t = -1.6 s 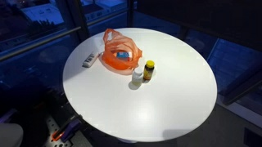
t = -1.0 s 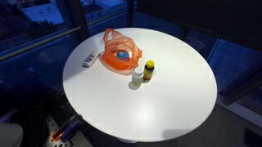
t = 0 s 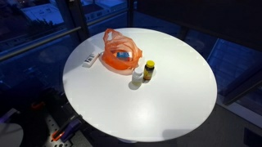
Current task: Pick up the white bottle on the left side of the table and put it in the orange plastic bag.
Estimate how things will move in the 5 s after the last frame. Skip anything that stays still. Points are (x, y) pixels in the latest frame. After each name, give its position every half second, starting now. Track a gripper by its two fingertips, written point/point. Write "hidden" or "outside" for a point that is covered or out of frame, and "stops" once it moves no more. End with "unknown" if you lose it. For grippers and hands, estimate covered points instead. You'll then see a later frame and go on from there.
gripper: (71, 10)/(58, 1) (76, 23)/(64, 15) (83, 32)/(71, 26) (85, 40)/(73, 35) (85, 40)/(73, 35) (86, 42)/(74, 37) (86, 48)/(75, 43) (90, 55)/(79, 49) (92, 59)/(82, 53) (93, 60)/(84, 55) (93, 61)/(87, 57)

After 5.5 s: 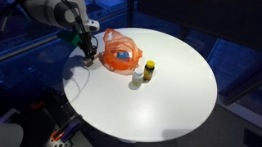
white bottle with black lettering: (91, 58) (91, 51) (92, 43) (96, 35) (102, 30) (108, 32) (112, 35) (116, 38) (118, 41) (116, 45) (112, 48)
gripper: (92, 59)/(87, 56) (93, 53)/(88, 50) (95, 44)/(89, 41) (99, 36)/(93, 33) (104, 32)/(98, 29) (109, 35)/(104, 31) (113, 39)/(108, 35) (118, 40)/(114, 36) (120, 44)/(116, 40) (117, 49)/(113, 45) (113, 51)/(109, 47)

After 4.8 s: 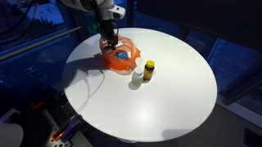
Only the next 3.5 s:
white bottle with black lettering: (113, 47) (112, 51) (111, 54) stops
gripper: (114, 50)/(110, 46) (111, 53)/(108, 49) (110, 53)/(103, 46) (103, 47)/(95, 41) (102, 36)/(92, 31) (102, 25)/(92, 20) (95, 14)/(84, 9) (91, 8)/(79, 2)

